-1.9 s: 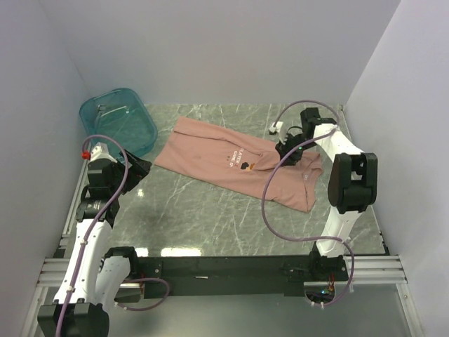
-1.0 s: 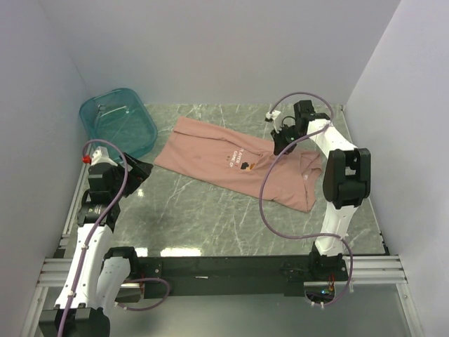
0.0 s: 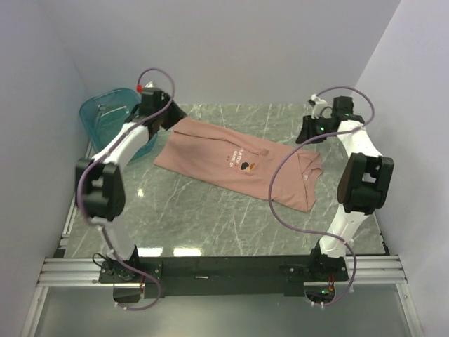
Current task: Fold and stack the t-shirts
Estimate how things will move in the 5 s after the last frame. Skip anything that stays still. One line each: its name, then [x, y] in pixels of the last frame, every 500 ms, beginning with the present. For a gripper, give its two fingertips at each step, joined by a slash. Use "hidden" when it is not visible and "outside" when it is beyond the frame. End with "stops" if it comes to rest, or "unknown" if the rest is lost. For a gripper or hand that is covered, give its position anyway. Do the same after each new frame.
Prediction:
robot's left gripper: [177, 121]/[185, 115] [179, 129]/[183, 126] [174, 132]/[179, 128] [174, 132]/[174, 131] [176, 130]/[176, 130] [174, 130]/[174, 130] [174, 130]/[174, 130] [175, 131]/[179, 127] [176, 130]/[180, 126] [176, 127]/[180, 123] [176, 125]/[181, 120]
robot's right gripper: [295, 142]/[300, 141] [304, 154]/[308, 155] [305, 154]/[309, 155] [308, 160]/[312, 162] [308, 162]/[310, 163] [312, 163]/[312, 163] stops

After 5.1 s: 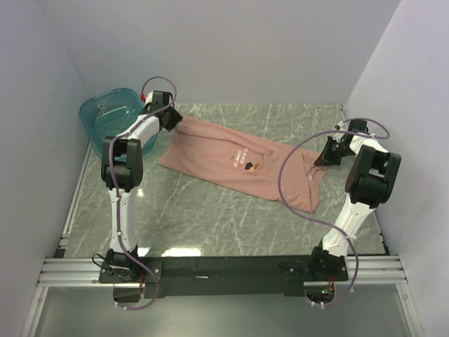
robot's left gripper: [176, 125]/[181, 120] [179, 131]/[184, 126] [181, 130]/[182, 129] [181, 129]/[181, 128] stops

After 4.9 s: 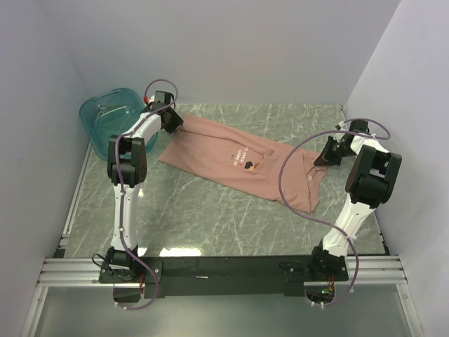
pink printed t-shirt: [243, 161] [243, 161] [243, 161] [243, 161] [243, 161] [243, 161] [243, 161] [243, 161] [247, 164] [256, 168] [256, 169]
robot's left gripper: [177, 130]/[182, 125] [180, 128]/[181, 127] [180, 127]/[180, 127] [177, 128]/[177, 127] [178, 112]/[184, 107] [149, 102]/[162, 94] [148, 170]/[160, 162] [151, 181]/[162, 173] [155, 184]/[165, 175] [173, 178]/[184, 171] [171, 177]/[178, 170]
robot's right gripper: [315, 164]/[315, 164] [315, 163]/[315, 163] [315, 164]/[315, 164] [320, 164]/[320, 164] [319, 160]/[323, 162] [284, 171]/[287, 168] [298, 217]/[300, 211] [306, 211]/[307, 207] [319, 212]/[319, 212] [330, 201]/[336, 194] [297, 189]/[302, 183]

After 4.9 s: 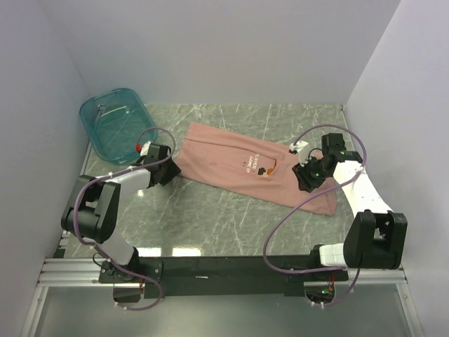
pink printed t-shirt: [256, 168] [256, 170] [253, 172] [248, 177] [244, 180] [244, 180] [244, 180] [244, 180] [244, 180] [244, 180] [218, 161]
robot's left gripper: [171, 178]/[179, 171] [176, 167]/[176, 167] [167, 202]/[167, 202] [163, 183]/[177, 173] [226, 132]/[235, 136] [244, 140]/[250, 145] [247, 149]/[253, 155] [245, 149]/[252, 154] [244, 149]/[251, 154] [246, 151]/[246, 152] [214, 135]/[214, 135]
robot's right gripper: [300, 189]/[305, 183] [292, 188]/[298, 183] [290, 184]/[296, 179] [286, 175]/[291, 172] [292, 169]/[297, 168] stops

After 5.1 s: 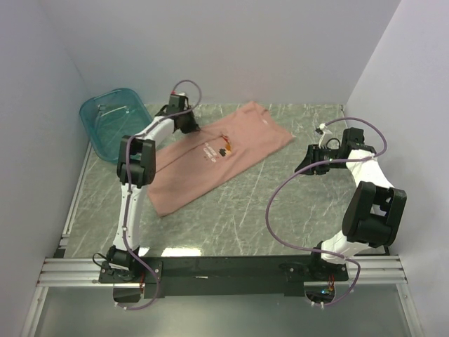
pink printed t-shirt: [211, 156] [208, 154] [208, 154] [208, 154] [208, 154] [216, 166] [219, 175] [219, 176] [219, 176] [213, 179] [205, 183]
robot's left gripper: [200, 130]/[200, 130] [195, 121]/[204, 118] [120, 126]/[142, 113] [101, 166]/[122, 150] [104, 174]/[124, 158] [133, 170]/[150, 159] [179, 159]/[194, 152] [199, 139]/[209, 136] [209, 140]/[209, 140] [178, 155]/[180, 154] [179, 129]/[189, 125]
robot's right gripper: [295, 171]/[300, 171] [261, 181]/[264, 174] [205, 213]/[200, 202] [187, 213]/[183, 204] [182, 205]/[182, 205] [218, 223]/[218, 223] [241, 211]/[238, 197] [264, 166]/[271, 159] [267, 164]/[275, 159] [269, 161]/[277, 159] [244, 164]/[252, 164]

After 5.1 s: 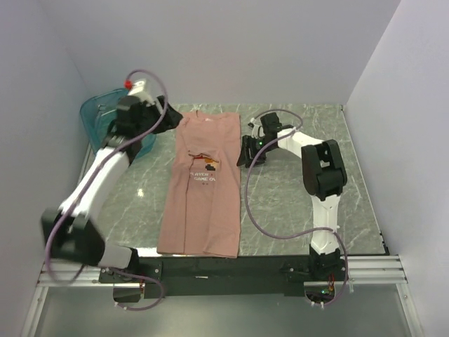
pink printed t-shirt: [203, 184] [206, 182] [211, 180] [222, 175] [233, 170] [241, 170] [245, 180] stops
robot's left gripper: [166, 120]/[181, 116] [140, 163]/[158, 157] [159, 170]/[175, 166] [195, 171]/[210, 175] [197, 219]/[212, 215] [217, 220]/[217, 220] [223, 249]/[235, 246] [218, 209]/[238, 216] [228, 255]/[238, 277] [229, 241]/[239, 258] [232, 242]/[239, 260]
robot's right gripper: [238, 165]/[246, 166] [235, 161]/[238, 162] [249, 157]/[249, 157] [269, 145]/[275, 147] [272, 177]/[277, 174] [272, 188]/[277, 185] [275, 189]/[280, 184] [283, 218]/[279, 198] [291, 237]/[282, 219] [290, 239]/[282, 223] [290, 239]/[282, 222]

